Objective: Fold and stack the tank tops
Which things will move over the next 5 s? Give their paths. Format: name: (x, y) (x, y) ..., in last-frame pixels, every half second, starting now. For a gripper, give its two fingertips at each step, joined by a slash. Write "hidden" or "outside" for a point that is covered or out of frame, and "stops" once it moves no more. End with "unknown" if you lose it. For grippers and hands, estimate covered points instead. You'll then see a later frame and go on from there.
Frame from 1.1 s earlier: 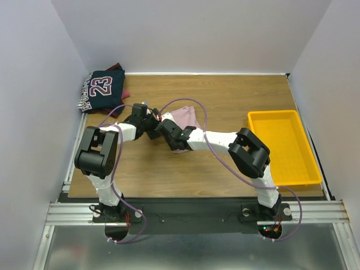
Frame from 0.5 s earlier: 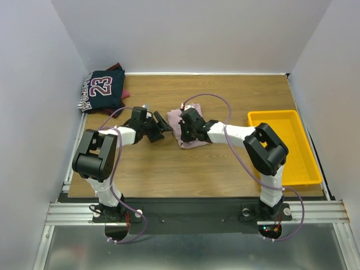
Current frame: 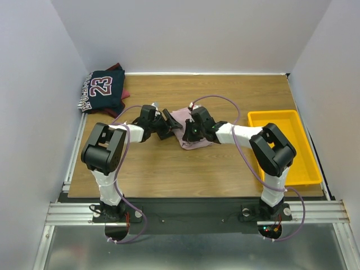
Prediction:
pink folded tank top: (192, 128) (192, 127) (192, 127) (193, 126) (183, 119) (158, 100) (136, 92) (122, 85) (119, 84) (119, 79) (115, 70)
robot's left gripper: (174, 134)/(182, 127) (178, 134)/(185, 126) (180, 131)/(183, 129) (179, 130)/(182, 129) (176, 125)/(179, 124) (144, 95)/(147, 95) (125, 77)/(127, 76) (110, 77)/(112, 77) (105, 78)/(108, 76) (112, 73)/(115, 71) (107, 56)/(109, 55)
robot's right gripper: (183, 139)/(184, 139) (184, 136)/(185, 136) (184, 136)/(195, 136) (201, 137)/(208, 138) (204, 141)/(211, 142) (202, 137)/(209, 137) (201, 137)/(207, 137) (200, 139)/(206, 139) stops

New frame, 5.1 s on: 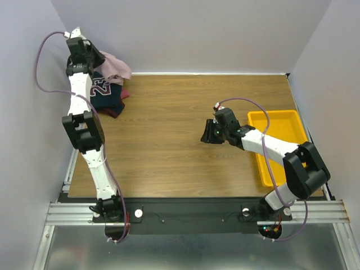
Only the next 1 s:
pink folded tank top: (114, 67) (112, 88) (114, 89)
robot's left gripper: (102, 57)/(104, 56) (102, 95)/(104, 93) (93, 100)/(99, 91)

